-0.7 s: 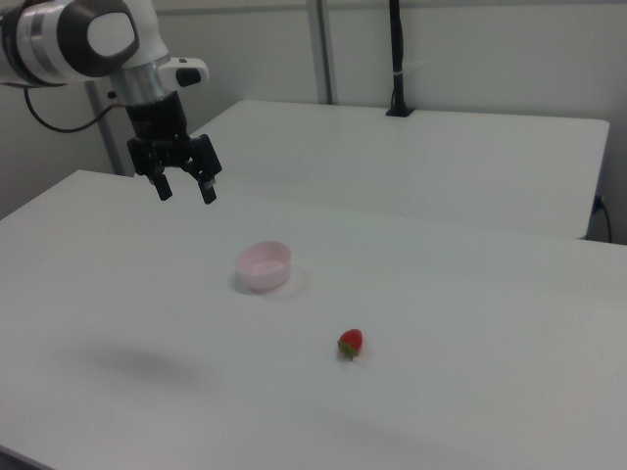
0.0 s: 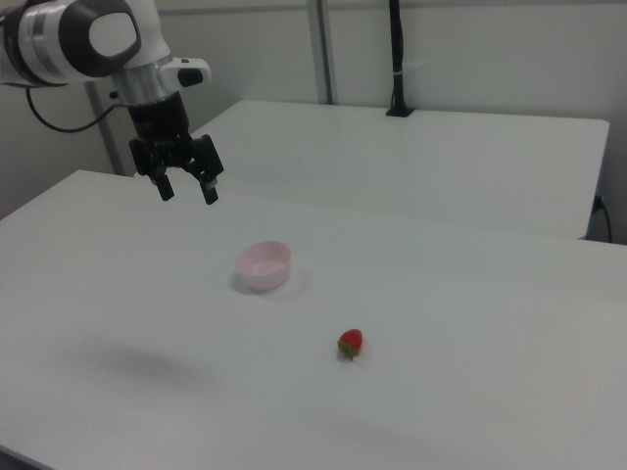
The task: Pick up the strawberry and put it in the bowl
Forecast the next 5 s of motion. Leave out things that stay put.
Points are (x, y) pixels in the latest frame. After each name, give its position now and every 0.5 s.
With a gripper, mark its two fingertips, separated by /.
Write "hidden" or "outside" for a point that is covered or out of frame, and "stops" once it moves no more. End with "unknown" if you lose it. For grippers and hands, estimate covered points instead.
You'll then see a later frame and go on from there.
red strawberry: (350, 344) (350, 344) (350, 344) (350, 344) (350, 344) (350, 344) (350, 344) (350, 344) (350, 344) (350, 344) (339, 326)
gripper: (213, 202)/(173, 199) (213, 202)/(173, 199) (213, 201)/(173, 198) (213, 202)/(173, 199) (213, 202)/(173, 199) (213, 202)/(173, 199) (213, 202)/(172, 199) (234, 208)/(194, 204) (325, 252)/(279, 248) (365, 320)/(323, 312) (369, 343)/(333, 336)

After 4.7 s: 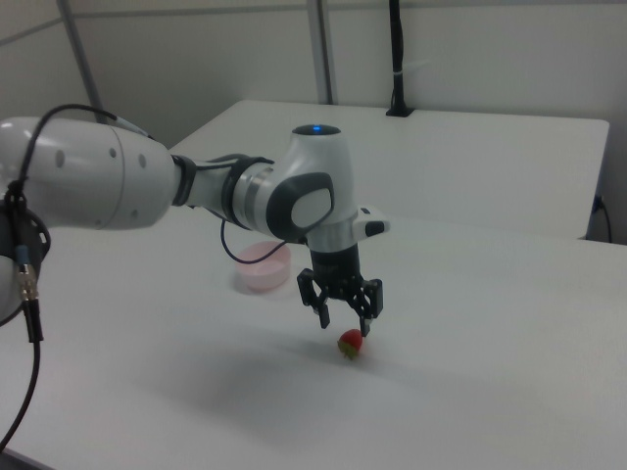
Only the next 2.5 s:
red strawberry: (350, 344) (329, 309) (308, 274) (282, 255) (255, 251) (266, 264)
gripper: (366, 333)/(329, 326) (365, 348)/(336, 342) (348, 304)/(329, 299) (275, 254)/(260, 249) (270, 253)/(250, 245) (245, 228)/(212, 220)

